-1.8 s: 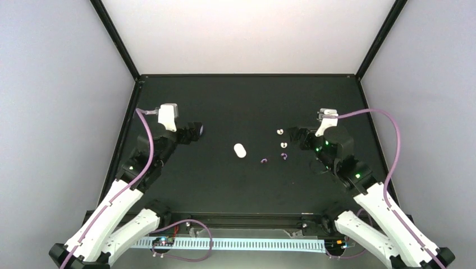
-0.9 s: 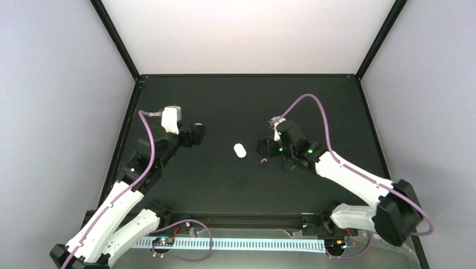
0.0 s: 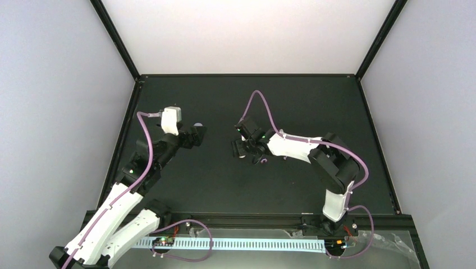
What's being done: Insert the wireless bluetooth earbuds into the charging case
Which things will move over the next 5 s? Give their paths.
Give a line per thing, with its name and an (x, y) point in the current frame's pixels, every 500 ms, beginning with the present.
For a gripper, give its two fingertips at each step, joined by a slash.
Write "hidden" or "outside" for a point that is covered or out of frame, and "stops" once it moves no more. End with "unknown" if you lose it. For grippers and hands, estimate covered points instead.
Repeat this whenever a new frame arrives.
white charging case: (239, 150) (240, 151) (241, 151) (248, 154) (254, 157) (260, 157) (260, 157) (260, 156) (260, 156) (260, 157) (255, 153)
left gripper: (207, 127)/(202, 140) (207, 127)/(202, 140) (207, 127)/(204, 140) (209, 129)/(215, 142) (211, 130)/(227, 145) (241, 149)/(249, 163) (250, 150)/(255, 162) (257, 152)/(261, 161) (258, 155)/(261, 161) (258, 155)/(260, 161) (252, 150)/(255, 156)
right gripper: (237, 158)/(233, 146) (238, 158)/(233, 146) (241, 158)/(235, 148) (248, 162)/(245, 151) (256, 166)/(255, 154) (260, 166)/(262, 155) (259, 166)/(262, 154) (258, 165)/(263, 154) (258, 165)/(263, 154) (258, 166)/(263, 154) (256, 165)/(269, 146)

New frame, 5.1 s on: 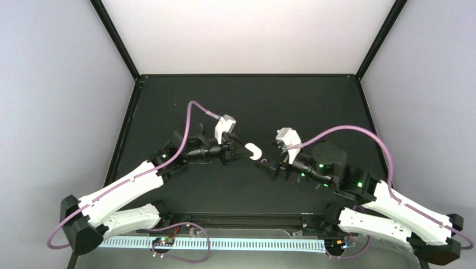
white charging case: (253, 152) (242, 162) (241, 166) (239, 167) (240, 167) (242, 165) (241, 163) stops
left gripper: (249, 149)/(253, 155) (237, 158)/(241, 167) (235, 161)/(239, 171) stops
right gripper: (255, 164)/(271, 143) (254, 172)/(260, 147) (246, 176)/(247, 158) (241, 176)/(243, 162) (242, 174)/(246, 163) (243, 173)/(248, 161) (246, 171)/(252, 154) (248, 172)/(254, 147) (245, 175)/(251, 150) (244, 173)/(250, 149) (244, 170)/(250, 148)

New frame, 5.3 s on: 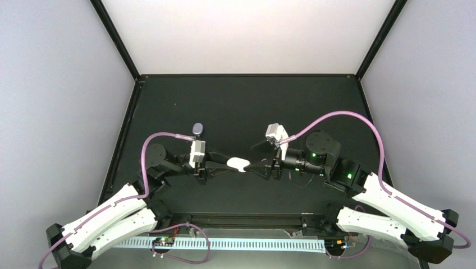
white charging case: (238, 164) (236, 160) (233, 156) (230, 150) (226, 151) (222, 152) stops
left gripper: (234, 160)/(238, 170) (231, 157)/(236, 167) (227, 154)/(233, 164) (225, 149)/(230, 157) (221, 150)/(226, 158) (217, 152)/(223, 160) stops
right gripper: (243, 169)/(251, 147) (248, 160)/(259, 140) (255, 152)/(268, 134) (284, 147)/(285, 135) (286, 148)/(286, 137) (287, 149)/(286, 140) (286, 149)/(283, 140) (285, 149)/(283, 140) (284, 149)/(282, 141) stops

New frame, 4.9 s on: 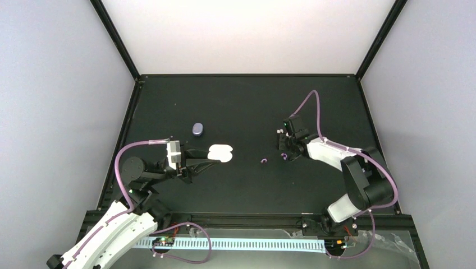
right gripper: (281, 149)/(279, 143) (280, 147)/(277, 143) (279, 149)/(277, 146) (259, 152)/(256, 148) (251, 157)/(247, 153) (253, 155)/(248, 149) (256, 150)/(252, 143) (254, 153)/(251, 147) stops

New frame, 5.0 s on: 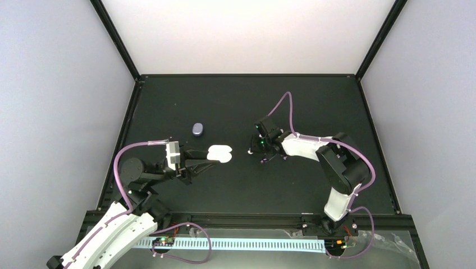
white charging case: (219, 154) (219, 154) (220, 154) (228, 158) (242, 174) stops
white earbud: (251, 151) (250, 151) (253, 146) (264, 156) (264, 175) (250, 179) (244, 178) (238, 177) (236, 177) stops
left gripper: (213, 153)/(219, 161) (213, 153)/(219, 161) (214, 153)/(220, 161) (222, 157)/(227, 166) (237, 170)/(240, 181) (239, 175)/(242, 184) (238, 175)/(241, 185) (238, 175)/(241, 185) stops
right gripper: (252, 154)/(250, 149) (250, 154)/(249, 149) (254, 149)/(253, 145) (267, 159)/(266, 155) (267, 177)/(267, 173) (253, 181)/(252, 177) (247, 181)/(246, 176) (241, 180)/(240, 175) (239, 180)/(239, 174) stops

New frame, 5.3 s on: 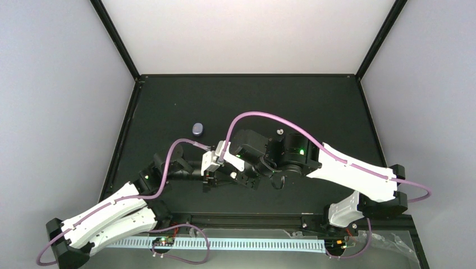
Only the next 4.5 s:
white charging case: (239, 176) (239, 175) (240, 173) (241, 171) (239, 163) (239, 163) (238, 164) (238, 165) (238, 164) (231, 164)
white earbud: (234, 175) (235, 173) (236, 171) (237, 168) (235, 163) (234, 163) (233, 164) (233, 165) (233, 164) (226, 164)
left gripper: (234, 173)/(237, 183) (234, 172)/(238, 181) (235, 170)/(239, 180) (236, 168)/(239, 177) (234, 161)/(239, 172) (234, 161)/(239, 172) (232, 161)/(237, 173) (232, 162)/(237, 173) (231, 161)/(236, 172) (225, 162)/(231, 172)
right gripper: (236, 178)/(236, 173) (237, 176)/(237, 171) (237, 174)/(239, 168) (251, 168)/(247, 163) (242, 169)/(243, 166) (238, 166)/(239, 164) (236, 165)/(237, 163) (234, 166)/(235, 163) (256, 158)/(256, 155) (283, 140)/(281, 132)

